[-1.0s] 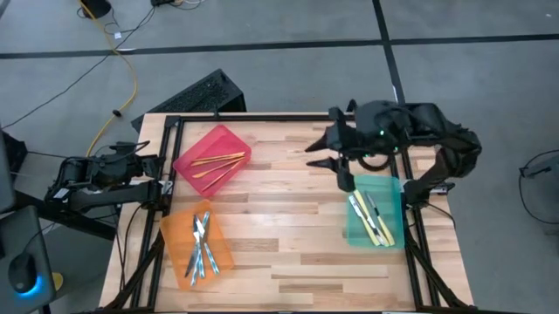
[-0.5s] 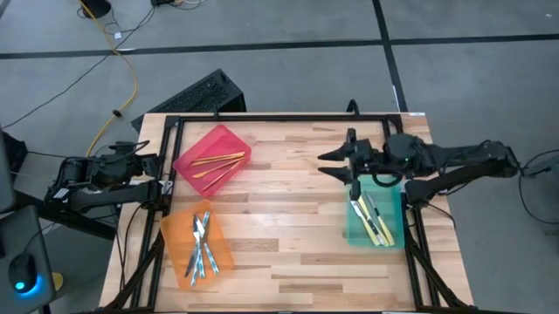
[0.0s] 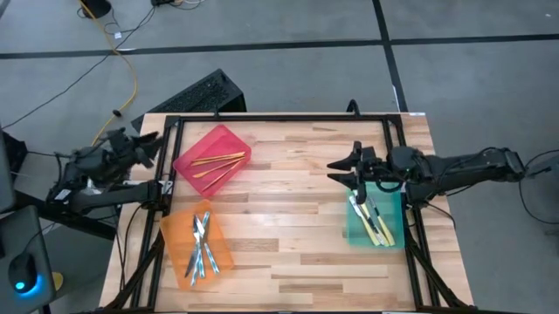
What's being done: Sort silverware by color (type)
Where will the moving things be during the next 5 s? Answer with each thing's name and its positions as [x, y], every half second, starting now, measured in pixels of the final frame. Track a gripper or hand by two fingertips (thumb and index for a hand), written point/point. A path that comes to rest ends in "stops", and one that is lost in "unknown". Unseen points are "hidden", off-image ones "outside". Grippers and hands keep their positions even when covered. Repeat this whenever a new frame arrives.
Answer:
robot's left gripper: [160, 134]/[166, 138] [201, 151]/[202, 161] [212, 164]/[213, 175] [216, 192]/[211, 205] [213, 198]/[206, 212] [212, 198]/[204, 212] [214, 196]/[207, 210] [213, 199]/[206, 213] [218, 191]/[214, 204] stops
robot's right gripper: [326, 176]/[326, 166] [328, 181]/[327, 172] [338, 185]/[337, 176] [337, 188]/[336, 180] [342, 178]/[340, 170] [373, 156]/[370, 149] [352, 171]/[354, 163] [349, 185]/[349, 176] stops

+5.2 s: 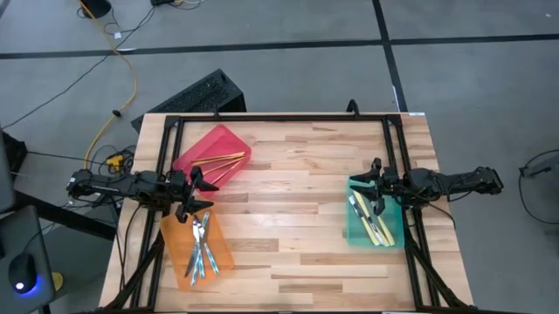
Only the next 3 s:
human hand: outside outside outside [3, 267]/[17, 253] [8, 264]/[26, 254] stops

